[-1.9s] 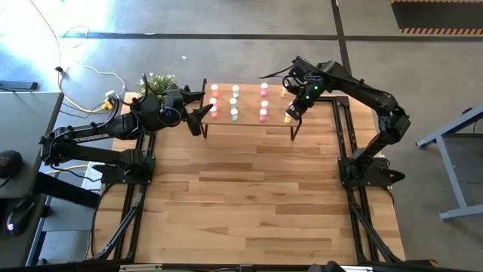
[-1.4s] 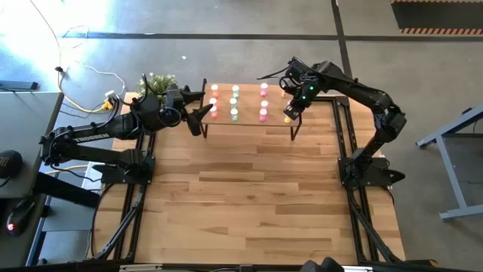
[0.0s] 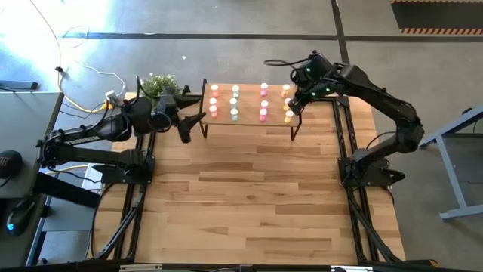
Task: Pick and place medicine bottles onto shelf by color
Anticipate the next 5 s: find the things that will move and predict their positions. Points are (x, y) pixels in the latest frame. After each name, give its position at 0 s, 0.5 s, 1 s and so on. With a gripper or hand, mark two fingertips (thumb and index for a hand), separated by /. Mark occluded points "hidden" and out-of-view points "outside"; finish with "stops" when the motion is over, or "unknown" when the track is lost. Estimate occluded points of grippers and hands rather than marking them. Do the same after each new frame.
robot's left gripper: (202, 99)/(208, 111) (196, 116)/(199, 128) (192, 128)/(193, 141) (190, 131)/(190, 144) (184, 128)/(184, 141) (185, 129)/(185, 142) (185, 136)/(185, 148) (185, 139)/(185, 151) (187, 137)/(188, 149) stops
robot's right gripper: (293, 101)/(293, 101) (275, 95)/(275, 95) (270, 99)/(270, 99) (271, 111)/(271, 111) (263, 124)/(263, 124) (262, 126)/(262, 126) (263, 130)/(263, 130) (261, 127)/(261, 127) (262, 123)/(262, 123) (260, 129)/(260, 129) (258, 129)/(258, 129)

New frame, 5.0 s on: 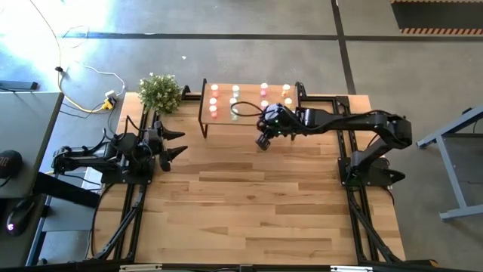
robot's left gripper: (186, 136)/(188, 147) (186, 136)/(188, 147) (186, 136)/(188, 147) (187, 139)/(190, 150) (191, 144)/(192, 155) stops
robot's right gripper: (258, 129)/(258, 129) (259, 124)/(259, 124) (256, 126)/(256, 126) (248, 126)/(248, 126) (249, 117)/(249, 117) (290, 107)/(290, 107) (305, 132)/(305, 132) (308, 142)/(308, 142) (305, 149)/(305, 149) stops

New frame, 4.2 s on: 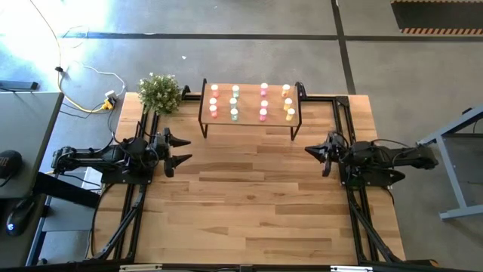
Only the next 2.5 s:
human hand: outside outside outside (0, 228)/(9, 219) (1, 223)/(15, 208) (0, 222)/(13, 211)

